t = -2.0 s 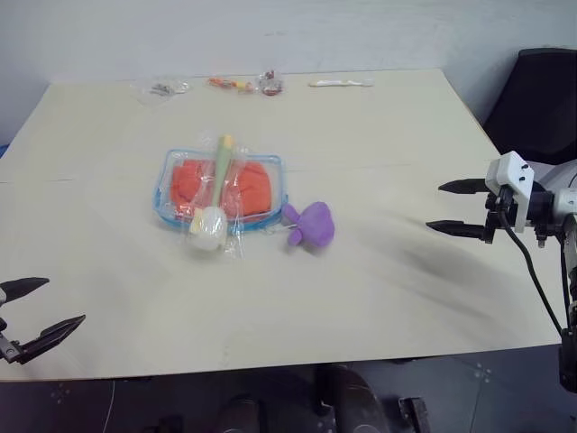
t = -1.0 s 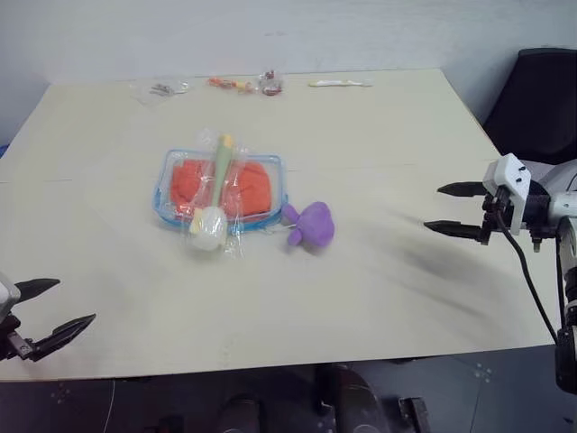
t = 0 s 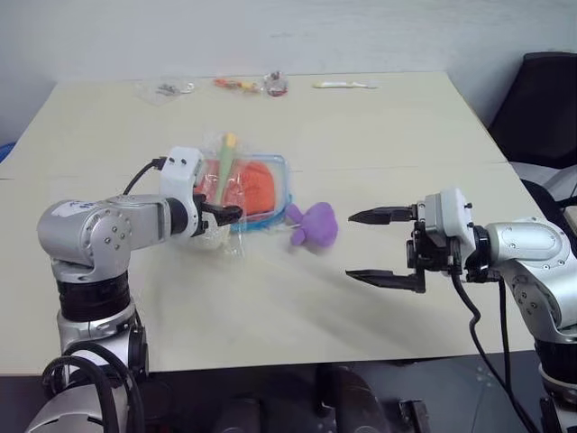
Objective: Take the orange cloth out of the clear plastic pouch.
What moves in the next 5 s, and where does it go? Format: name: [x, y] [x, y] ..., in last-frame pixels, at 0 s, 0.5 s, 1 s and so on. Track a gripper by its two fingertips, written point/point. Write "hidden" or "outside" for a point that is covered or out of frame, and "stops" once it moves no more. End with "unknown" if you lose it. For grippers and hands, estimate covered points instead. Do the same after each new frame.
green brush in plastic wrapper: [224, 193] [224, 193] [224, 196] [66, 184] [34, 236] [26, 260] [20, 271] stops
clear pouch with blue trim: [229, 189] [229, 189] [229, 189] [224, 189] [224, 189] [224, 189] [224, 189] [227, 188] [234, 189] [248, 226] [250, 238]
orange cloth: [229, 188] [229, 188] [229, 188] [224, 188] [224, 188] [224, 188] [224, 188] [226, 187] [231, 189] [246, 225] [248, 236]
purple plush toy: [317, 225] [317, 225] [317, 225] [314, 226] [314, 226] [314, 226] [314, 226] [316, 225] [317, 226] [347, 253] [350, 262]
left gripper: [225, 207]/[243, 213] [221, 217]/[240, 223] [221, 218]/[221, 236] [78, 220]/[87, 240] [74, 226]/[87, 254] [98, 198]/[116, 239] [149, 177]/[159, 222] [174, 186]/[179, 219] [188, 211]/[188, 216] [193, 248]/[192, 253] [193, 255]/[194, 272]
right gripper: [348, 218]/[345, 272] [346, 220]/[342, 272] [343, 214]/[337, 267] [320, 208]/[321, 265] [316, 205]/[318, 261] [317, 205]/[318, 259] [319, 206]/[316, 260] [331, 203]/[323, 258] [333, 207]/[325, 262] [339, 215]/[335, 268] [351, 218]/[345, 267]

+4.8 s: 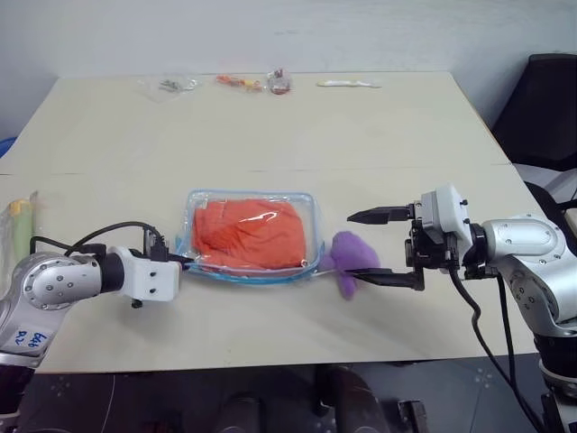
purple plush toy: [351, 262] [348, 262] [348, 262] [346, 253] [340, 256] [307, 287] [263, 323] [260, 317] [260, 317] [263, 308] [264, 313]
left gripper: [194, 260]/[192, 265] [193, 248]/[197, 282] [206, 237]/[214, 275] [213, 232]/[224, 269] [217, 229]/[228, 266] [219, 241]/[231, 277] [218, 257]/[229, 293] [215, 259]/[226, 295] [238, 298]/[243, 338] [246, 293]/[252, 328] [239, 291]/[244, 329]
right gripper: [346, 218]/[343, 271] [358, 216]/[347, 262] [356, 234]/[341, 264] [353, 237]/[341, 253] [348, 244]/[344, 256] [313, 272]/[315, 285] [267, 305]/[273, 318] [261, 286]/[277, 330] [292, 246]/[301, 288] [292, 240]/[299, 281] [292, 248]/[299, 278]

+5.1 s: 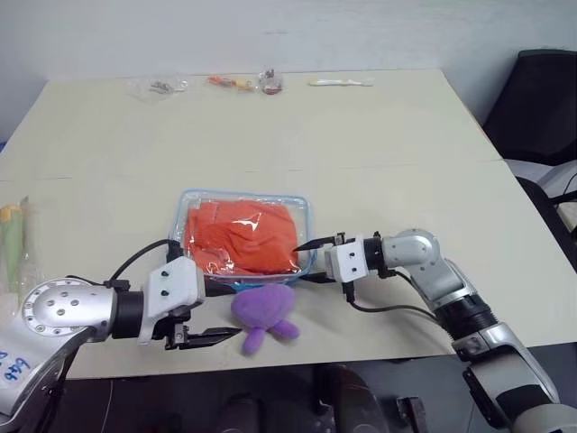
clear pouch with blue trim: [243, 240] [243, 238] [243, 238] [248, 240] [254, 241] [259, 243] [261, 243] [263, 243] [265, 242] [269, 240] [281, 230]
orange cloth: [241, 239] [242, 237] [242, 237] [247, 239] [253, 241] [258, 243] [260, 242] [262, 242] [264, 242] [269, 239] [281, 230]
purple plush toy: [264, 314] [269, 309] [269, 309] [217, 301] [165, 294] [140, 296] [148, 300] [152, 302] [153, 302] [160, 298] [185, 290]
left gripper: [237, 290]/[243, 329] [249, 279]/[257, 313] [260, 288]/[265, 312] [207, 287]/[212, 304] [154, 286]/[158, 295] [130, 290]/[133, 294] [154, 264]/[164, 296] [185, 252]/[197, 299] [209, 244]/[217, 288] [218, 251]/[222, 276] [237, 234]/[239, 241]
right gripper: [292, 250]/[298, 277] [296, 261]/[300, 266] [296, 261]/[300, 266] [305, 256]/[309, 261] [314, 252]/[318, 256] [321, 248]/[325, 253] [330, 249]/[338, 283] [333, 252]/[341, 305] [330, 253]/[336, 305] [329, 254]/[333, 300] [327, 260]/[326, 283]

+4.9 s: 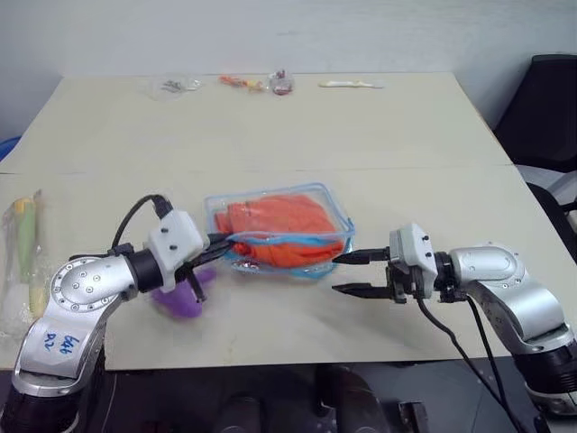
clear pouch with blue trim: [279, 231] [289, 226] [291, 225] [292, 225] [293, 224] [294, 224] [295, 225] [299, 230] [300, 233] [300, 232] [296, 221]
orange cloth: [279, 231] [289, 226] [291, 226] [291, 226] [291, 225] [291, 224] [294, 227] [302, 234] [302, 237] [313, 238] [338, 234]
purple plush toy: [182, 290] [196, 290] [196, 289] [197, 289] [198, 288] [200, 286] [206, 284] [218, 278] [226, 274] [230, 270] [225, 269]
left gripper: [234, 235]/[236, 242] [250, 230]/[252, 236] [251, 232]/[254, 238] [252, 232]/[255, 239] [254, 232]/[257, 238] [258, 231]/[260, 238] [261, 226]/[263, 232] [268, 211]/[271, 218] [277, 213]/[280, 219] [274, 220]/[277, 225] [262, 229]/[265, 236]
right gripper: [331, 261]/[331, 287] [311, 255]/[308, 270] [307, 254]/[306, 265] [311, 249]/[310, 264] [321, 238]/[313, 263] [314, 233]/[303, 256] [309, 242]/[302, 254] [314, 256]/[310, 259] [308, 258]/[306, 262] [324, 250]/[322, 258] [371, 220]/[364, 235]

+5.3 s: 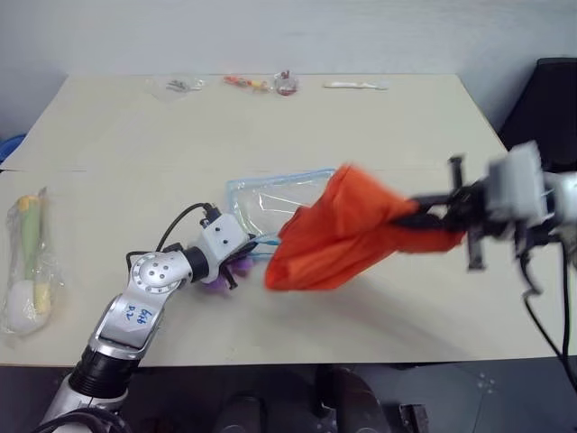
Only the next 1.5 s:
green brush in plastic wrapper: [32, 264] [29, 266] [20, 271] [20, 271]
orange cloth: [353, 231] [436, 145] [459, 226] [468, 233]
purple plush toy: [223, 269] [216, 264] [209, 263] [209, 263]
left gripper: [255, 235]/[258, 243] [235, 233]/[244, 266] [230, 222]/[237, 257] [232, 224]/[239, 258]
right gripper: [399, 202]/[389, 222] [468, 146]/[465, 157] [475, 236]/[482, 252] [489, 239]/[491, 270]

